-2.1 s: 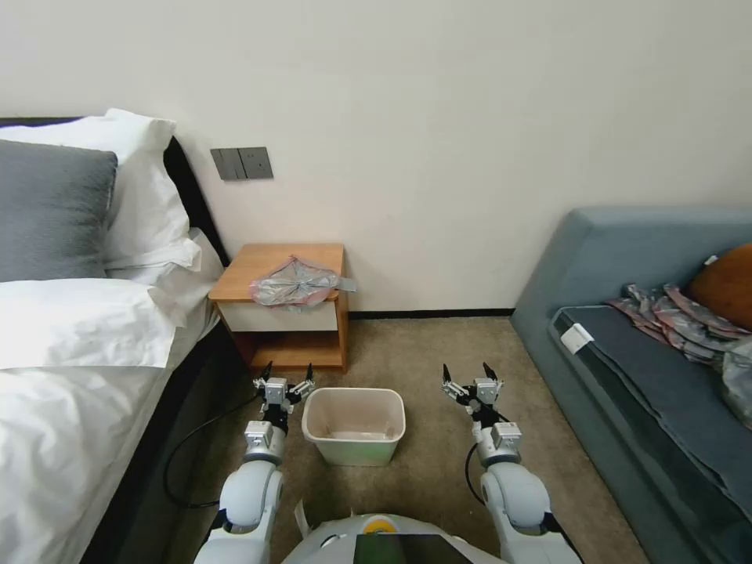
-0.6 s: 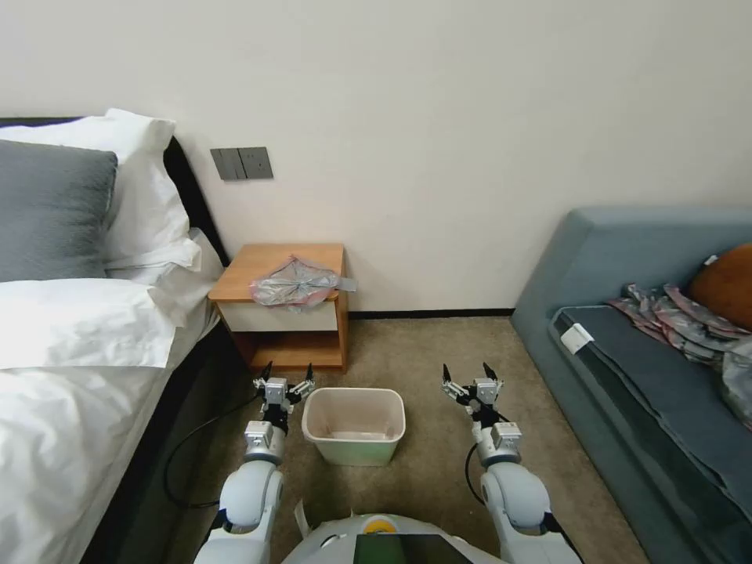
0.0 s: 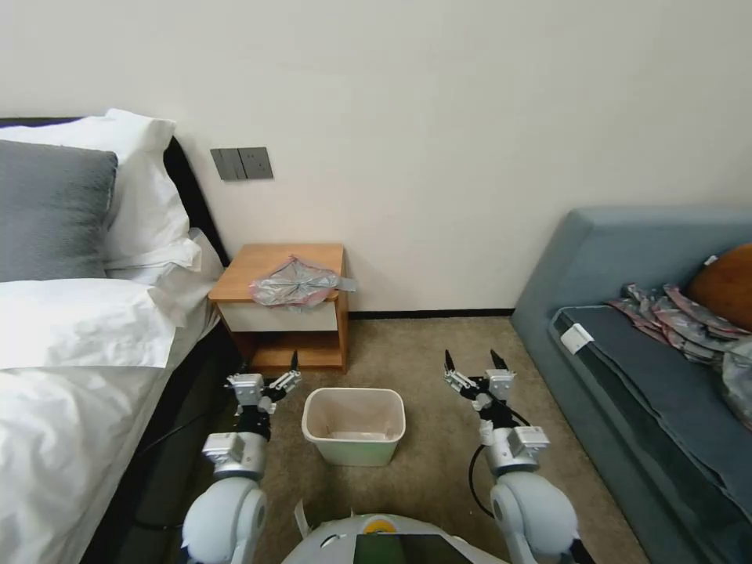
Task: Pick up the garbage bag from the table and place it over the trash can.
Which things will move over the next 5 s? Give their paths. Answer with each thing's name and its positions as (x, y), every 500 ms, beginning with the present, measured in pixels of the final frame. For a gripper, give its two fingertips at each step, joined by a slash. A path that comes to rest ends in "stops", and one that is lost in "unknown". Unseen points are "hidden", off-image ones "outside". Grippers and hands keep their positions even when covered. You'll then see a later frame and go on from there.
gray garbage bag with pink rim: (298, 283) (298, 283) (298, 283) (298, 283) (298, 283) (298, 283) (298, 283) (296, 283) (296, 286) (290, 313) (315, 372)
robot's left gripper: (251, 353)/(296, 350) (228, 352)/(279, 346) (229, 351)/(280, 346) (232, 356)/(281, 351) (230, 357)/(279, 350) (230, 356)/(280, 349) (230, 357)/(280, 350) (231, 355)/(282, 350) (231, 354)/(282, 349) (232, 350)/(284, 346) (234, 349)/(286, 346)
robot's right gripper: (490, 351)/(446, 351) (503, 349)/(454, 346) (479, 351)/(447, 335) (434, 321)/(426, 298) (384, 300)/(380, 275) (358, 300)/(355, 276) (352, 297)/(349, 277) (347, 287)/(345, 279) (347, 280)/(347, 280) (347, 299)/(347, 299) (357, 339)/(357, 339)

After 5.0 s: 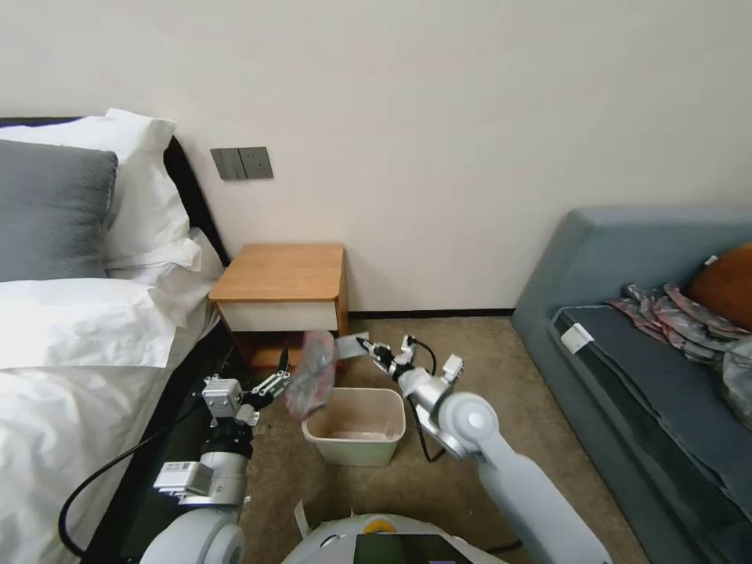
gray garbage bag with pink rim: (315, 372) (318, 404) (316, 430) (317, 429) (325, 424) (327, 424) (329, 424) (334, 424) (338, 423) stops
robot's left gripper: (234, 349)/(286, 346) (233, 348)/(285, 344) (234, 344)/(287, 341) (237, 345)/(289, 342) (249, 355)/(297, 355) (270, 391)/(310, 390) (279, 398)/(302, 397) (290, 403)/(311, 403) (296, 401)/(314, 401) (299, 402)/(314, 402) (303, 403)/(317, 403)
robot's right gripper: (357, 339)/(357, 339) (367, 369)/(367, 369) (374, 398)/(373, 397) (391, 392)/(376, 383) (409, 378)/(384, 365) (417, 372)/(393, 357) (418, 373)/(394, 358) (418, 376)/(394, 360) (417, 379)/(392, 364) stops

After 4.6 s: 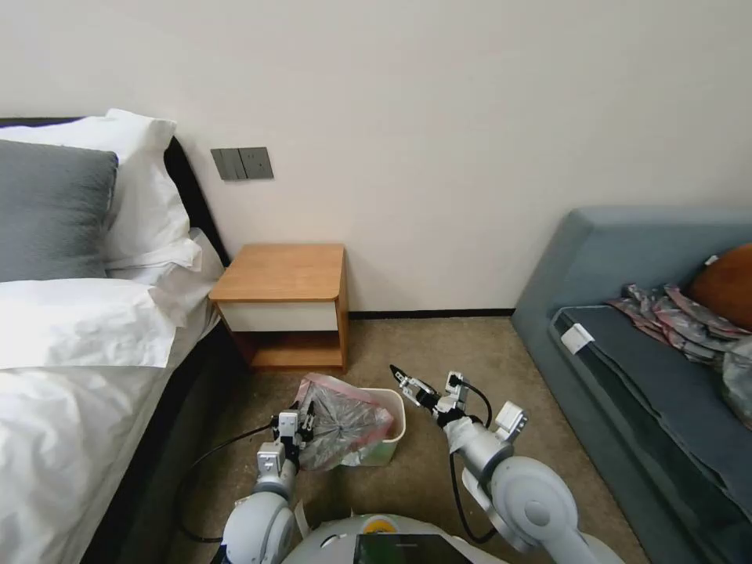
gray garbage bag with pink rim: (341, 421) (339, 419) (337, 417) (335, 414) (329, 400) (327, 385) stops
pale green trash can: (354, 425) (354, 425) (354, 425) (352, 421) (347, 399) (346, 381) (346, 379) (346, 377) stops
robot's left gripper: (298, 403)/(313, 403) (304, 403)/(318, 403) (305, 406)/(315, 406) (311, 405)/(315, 405) (298, 379)/(302, 379) (297, 364)/(300, 364) (292, 360)/(296, 360) stops
robot's right gripper: (416, 381)/(391, 366) (418, 384)/(393, 370) (419, 385)/(393, 371) (419, 387)/(393, 374) (412, 368)/(384, 361) (386, 362)/(355, 364) (370, 370)/(336, 379) (364, 364)/(330, 373) (362, 363)/(327, 371) (363, 356)/(329, 364) (364, 353)/(330, 360)

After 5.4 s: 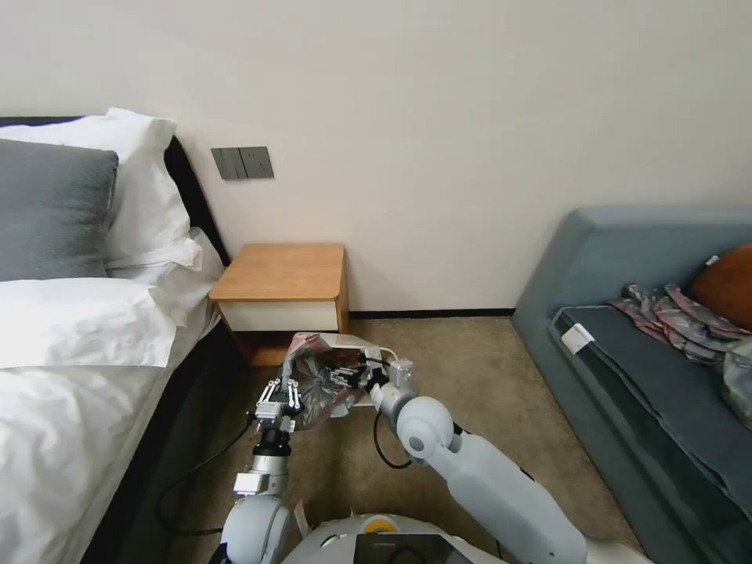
pale green trash can: (343, 370) (343, 370) (344, 370) (345, 371) (344, 371) (340, 369) (336, 365) (335, 363) (334, 361) (334, 362) (327, 362)
robot's right gripper: (360, 356)/(327, 362) (357, 353)/(323, 361) (346, 355)/(324, 360) (339, 358)/(334, 359) (338, 357)/(338, 357) (341, 361)/(339, 362) (359, 369)/(338, 365) (366, 374)/(332, 363) (355, 365)/(337, 359) (348, 362)/(347, 362) (341, 362)/(341, 362)

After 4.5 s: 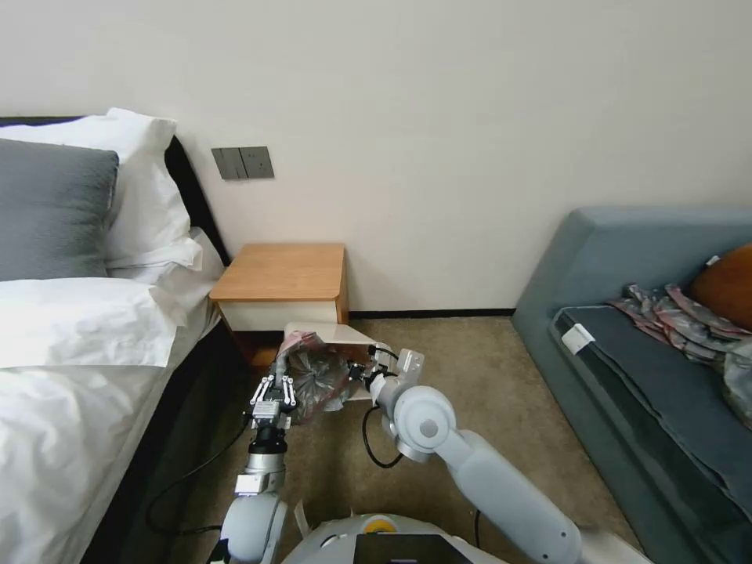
gray garbage bag with pink rim: (317, 374) (314, 371) (311, 369) (308, 367) (312, 362) (311, 359) (312, 356) (314, 353) (316, 351) stops
pale green trash can: (334, 362) (327, 362) (320, 363) (314, 363) (313, 364) (310, 361) (309, 357) stops
robot's left gripper: (282, 350)/(286, 350) (277, 354)/(281, 354) (269, 360)/(273, 359) (261, 364)/(264, 363) (257, 365)/(260, 364) (255, 362)/(259, 360) (251, 357)/(254, 356) (249, 354)/(252, 353) (254, 349)/(257, 348) stops
robot's right gripper: (348, 362)/(347, 362) (341, 362)/(341, 362) (326, 358)/(326, 358) (344, 334)/(344, 334) (368, 321)/(368, 321) (372, 312)/(372, 312) (380, 321)/(369, 319) (386, 302)/(356, 312) (391, 297)/(364, 316) (387, 302)/(367, 314) (376, 308)/(363, 315)

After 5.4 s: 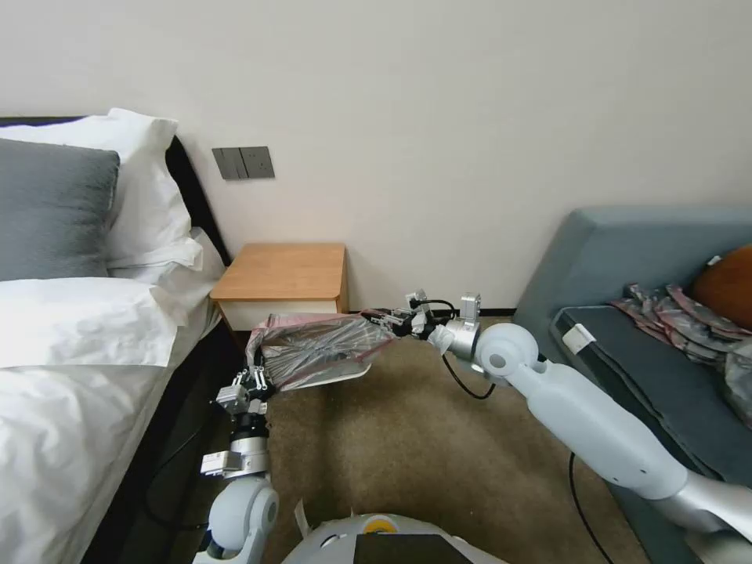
robot's left gripper: (253, 345)/(257, 344) (254, 346)/(257, 345) (256, 344)/(260, 344) (250, 342)/(253, 341) (252, 342)/(255, 341) (252, 342)/(255, 341) (257, 341)/(260, 341) (263, 336)/(266, 335) stops
robot's right gripper: (369, 311)/(363, 315) (366, 308)/(365, 308) (360, 303)/(360, 303) (367, 318)/(367, 318) (371, 323)/(363, 326) (401, 331)/(376, 336) (412, 332)/(377, 351) (381, 329)/(356, 368) (361, 347)/(344, 379) (356, 359)/(351, 369) (357, 361)/(357, 361)

